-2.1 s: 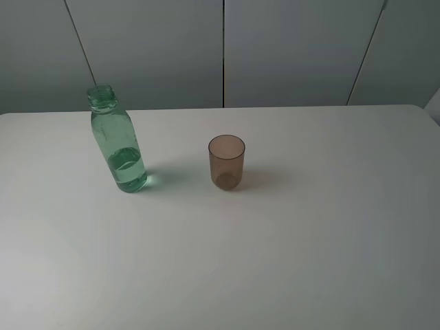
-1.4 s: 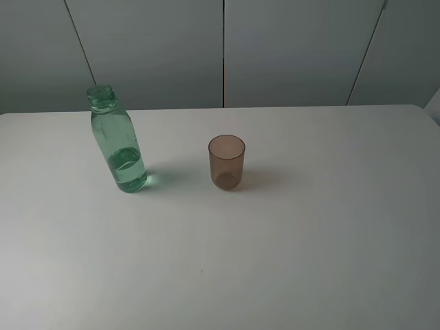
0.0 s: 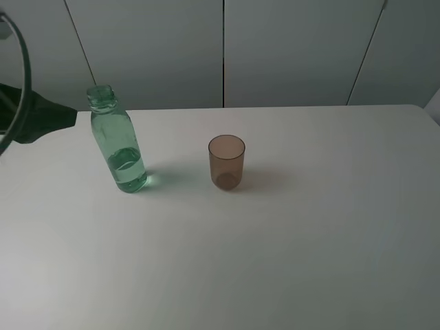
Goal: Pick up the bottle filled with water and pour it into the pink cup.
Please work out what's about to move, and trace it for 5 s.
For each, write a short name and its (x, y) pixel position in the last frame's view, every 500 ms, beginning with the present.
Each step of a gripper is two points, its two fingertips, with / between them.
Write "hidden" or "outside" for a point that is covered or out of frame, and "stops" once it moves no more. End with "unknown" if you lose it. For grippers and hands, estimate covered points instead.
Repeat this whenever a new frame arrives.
black robot gripper: (76, 118)/(70, 113) (87, 140)/(62, 126) (98, 162)/(54, 140) (103, 157)/(58, 135) (103, 167)/(59, 143) (110, 169)/(72, 142) (121, 161)/(85, 136) (128, 152)/(93, 126) (134, 151)/(100, 126) (140, 151)/(107, 128) (148, 153)/(116, 130)

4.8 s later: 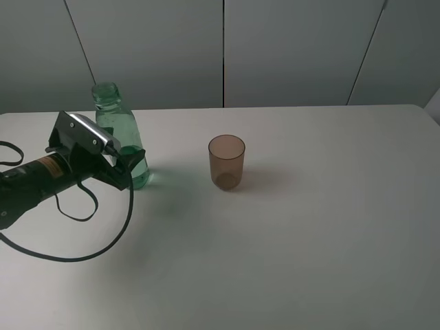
green translucent bottle: (122, 138) (122, 137) (125, 136) (128, 131) (153, 66) (178, 56) (201, 78) (218, 95) (220, 103) (223, 103) (224, 100)
black robot gripper: (145, 152)/(113, 129) (152, 153)/(120, 131) (152, 151)/(124, 131) (154, 146)/(128, 129) (176, 89)/(143, 59) (196, 79)/(168, 42) (212, 97)/(203, 60) (221, 110)/(231, 75) (221, 113)/(233, 82) (222, 112)/(239, 83) (223, 110)/(239, 80)

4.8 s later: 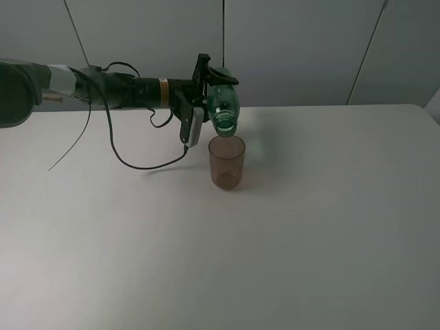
green translucent bottle: (223, 102) (225, 97) (228, 93) (228, 92) (228, 91) (228, 90) (229, 88) (231, 86) (232, 81) (235, 75) (237, 74)
black robot gripper: (222, 111)/(239, 82) (224, 106)/(241, 77) (226, 101)/(244, 73) (226, 100)/(245, 73) (227, 99)/(245, 71) (229, 97)/(246, 70) (232, 94)/(247, 69) (238, 90)/(249, 67) (240, 85)/(251, 62) (243, 79)/(256, 57) (245, 76)/(258, 56)

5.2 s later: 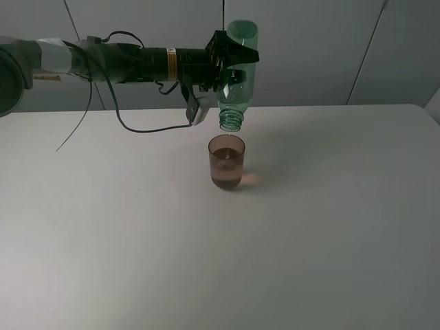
green translucent bottle: (237, 74) (235, 75) (212, 58) (152, 58) (89, 71) (72, 89) (93, 103) (101, 107) stops
black robot gripper: (245, 76)/(258, 56) (238, 82)/(253, 53) (226, 82)/(212, 56) (174, 75)/(151, 62) (118, 88)/(88, 81) (101, 105)/(71, 100) (118, 118)/(92, 111) (126, 123)/(100, 113) (127, 125)/(100, 113) (127, 129)/(94, 119) (106, 135)/(71, 120)

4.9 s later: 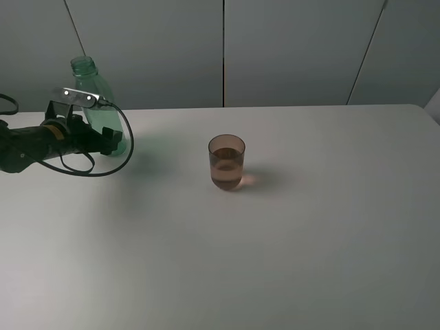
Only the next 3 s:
black robot gripper: (122, 137)/(82, 120) (56, 129)/(36, 118) (7, 124)/(0, 117) outside outside outside outside

